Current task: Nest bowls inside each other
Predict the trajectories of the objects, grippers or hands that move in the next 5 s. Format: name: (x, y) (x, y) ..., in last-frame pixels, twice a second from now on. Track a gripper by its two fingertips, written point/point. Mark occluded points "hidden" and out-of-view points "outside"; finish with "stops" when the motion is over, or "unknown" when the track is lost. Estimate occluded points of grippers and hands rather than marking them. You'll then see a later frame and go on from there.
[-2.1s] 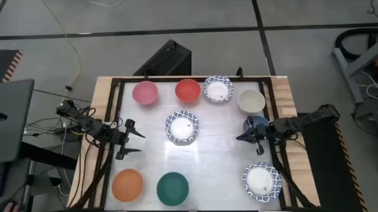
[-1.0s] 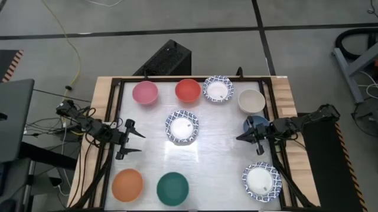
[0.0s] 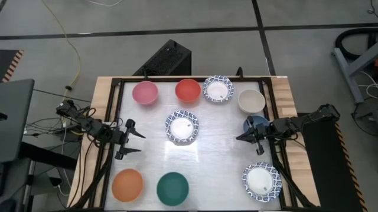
robot's left gripper: (145, 138)/(141, 150) (144, 138)/(139, 150) (143, 132)/(139, 144) (143, 124)/(143, 136) (137, 112)/(137, 122) (134, 106)/(136, 116) stops
robot's right gripper: (236, 139)/(235, 138) (240, 132)/(240, 132) (242, 131)/(242, 130) (242, 130)/(242, 129) (245, 108)/(245, 107) (242, 100)/(242, 99) (224, 109)/(228, 101) (212, 103)/(217, 93) (212, 103)/(215, 95) (214, 107)/(216, 99) (215, 105)/(217, 98)

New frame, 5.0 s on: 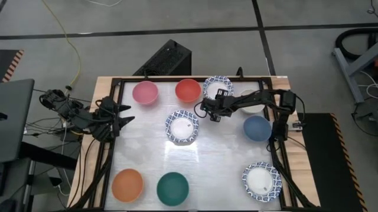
blue patterned paper bowl: (218, 89) (219, 88) (219, 85) (213, 74) (198, 72) (182, 96) (178, 114) (184, 121) (182, 122) stops
robot's right gripper: (215, 105)/(217, 98) (216, 102)/(217, 101) (217, 99)/(217, 99) (210, 86)/(210, 86) (197, 85)/(197, 84) (187, 107)/(187, 107) (190, 127)/(190, 127) (192, 132)/(192, 132) (192, 134)/(192, 134) stops

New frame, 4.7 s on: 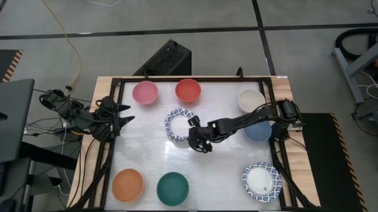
robot's right gripper: (191, 135)/(191, 135) (192, 136)/(192, 135) (192, 135)/(191, 133) (191, 135)/(190, 130) (190, 138)/(188, 130) (206, 145)/(205, 137) (222, 162)/(228, 155) (235, 179)/(243, 175) (243, 182)/(252, 179) (241, 179)/(249, 175) (243, 183)/(250, 179)

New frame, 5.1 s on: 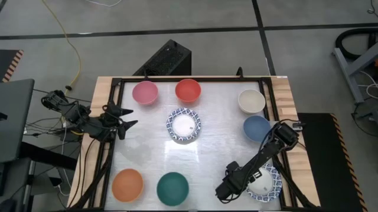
blue patterned paper bowl: (262, 182) (247, 168) (232, 155) (213, 137) (193, 121) (186, 118) (185, 118) (185, 119) (186, 120) (186, 121) (185, 124)
robot's right gripper: (243, 183)/(249, 179) (242, 180)/(245, 179) (226, 170)/(227, 170) (212, 146)/(212, 146) (192, 135)/(192, 135) (190, 131)/(190, 131) (190, 131)/(189, 131) (189, 132)/(189, 132) (188, 134)/(188, 133) stops

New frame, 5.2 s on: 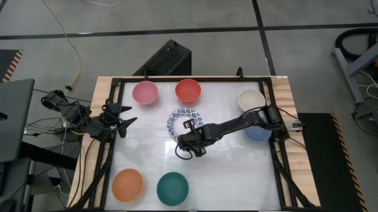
robot's right gripper: (188, 137)/(188, 136) (187, 137)/(186, 135) (187, 137)/(186, 133) (188, 141)/(186, 134) (191, 144)/(189, 137) (198, 148)/(196, 141) (216, 141)/(217, 136) (232, 137)/(235, 135) (249, 129)/(253, 128) (251, 128)/(256, 127) (241, 128)/(246, 126)

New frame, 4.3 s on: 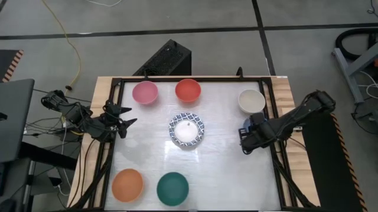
blue plastic bowl: (258, 128) (258, 128) (258, 128) (258, 128) (259, 128) (256, 128) (248, 129) (239, 127) (231, 120) (227, 110) (220, 101)
robot's right gripper: (253, 129)/(257, 128) (244, 128)/(248, 126) (240, 127)/(248, 123) (242, 128)/(250, 125) (244, 131)/(251, 128) (243, 134)/(244, 134) (231, 137)/(231, 137) (226, 139)/(226, 139) (222, 131)/(222, 131) (219, 124)/(219, 123) (213, 112)/(213, 112)

